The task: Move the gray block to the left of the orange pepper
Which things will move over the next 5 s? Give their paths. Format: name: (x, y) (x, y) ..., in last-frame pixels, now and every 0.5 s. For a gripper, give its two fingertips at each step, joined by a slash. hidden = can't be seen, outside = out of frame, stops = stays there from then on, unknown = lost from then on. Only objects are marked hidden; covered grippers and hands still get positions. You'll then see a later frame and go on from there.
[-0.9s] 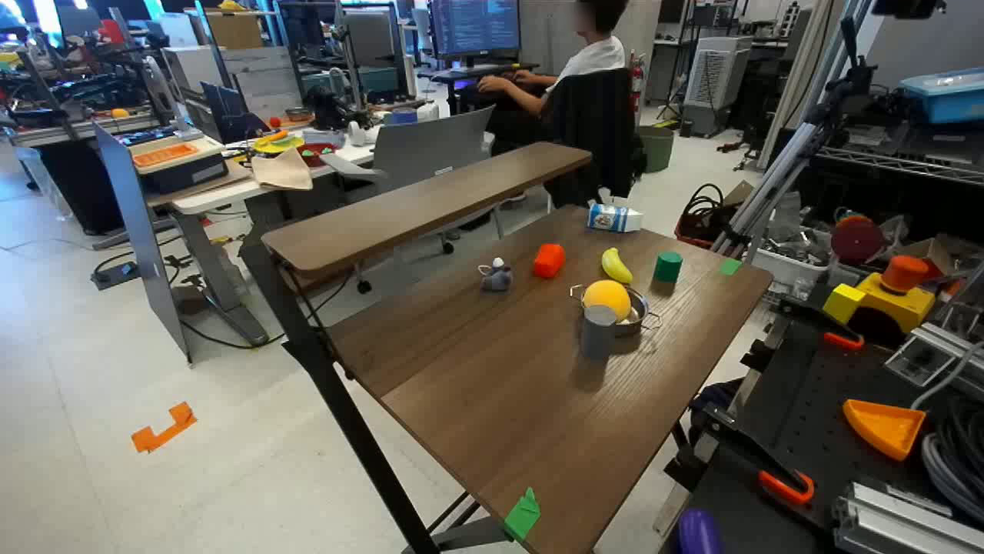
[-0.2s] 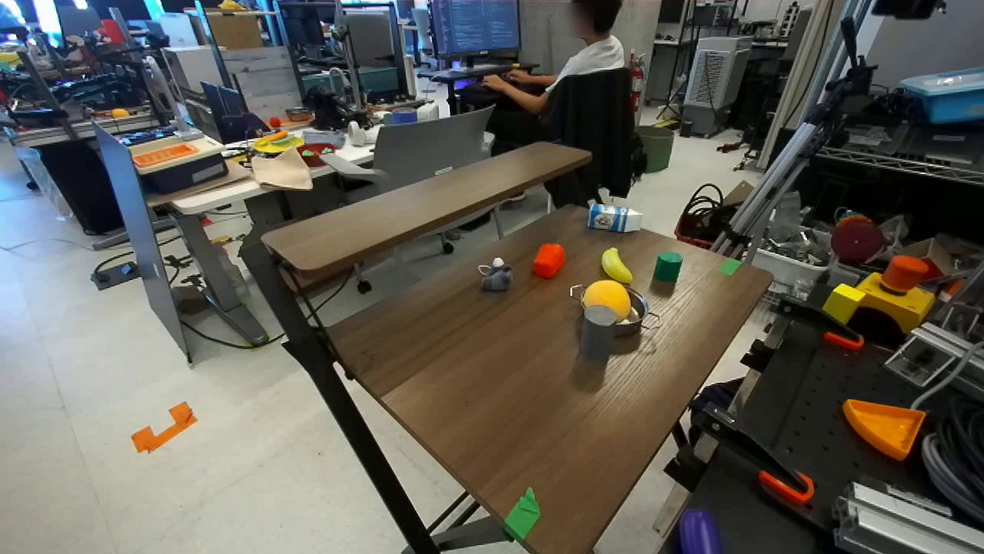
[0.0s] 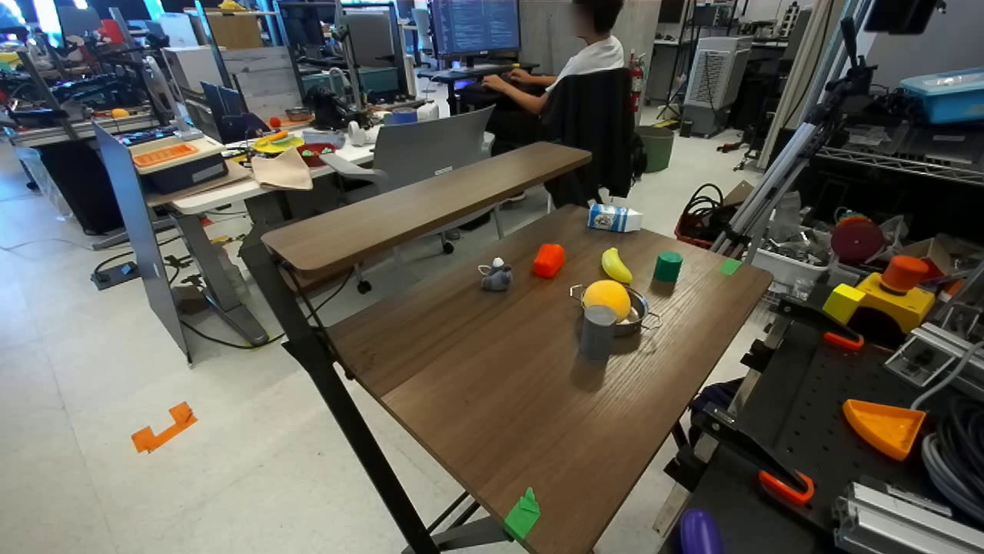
gray cylindrical block: (597, 332) (597, 332) (597, 332) (597, 332) (597, 332) (595, 333) (589, 332) (562, 301) (531, 255) (526, 248) (537, 268)
gripper: (905, 32)/(885, 32) (822, 151)/(783, 157) (716, 252)/(662, 263) (664, 303)/(609, 318) (628, 293)/(574, 306) (616, 314)/(563, 329) (600, 325)/(573, 334) (581, 297)/(555, 306) (533, 238)/(506, 243) (543, 236)/(520, 247) (553, 257)/(533, 273)

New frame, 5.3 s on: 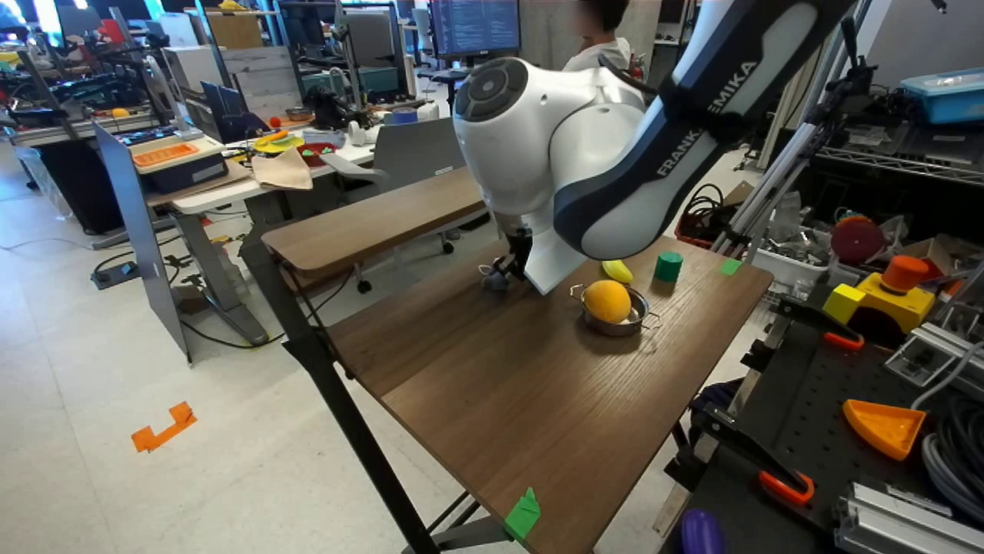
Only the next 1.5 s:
gripper: (557, 257)/(532, 278) (566, 250)/(528, 286) (608, 242)/(573, 288) (664, 202)/(632, 252)

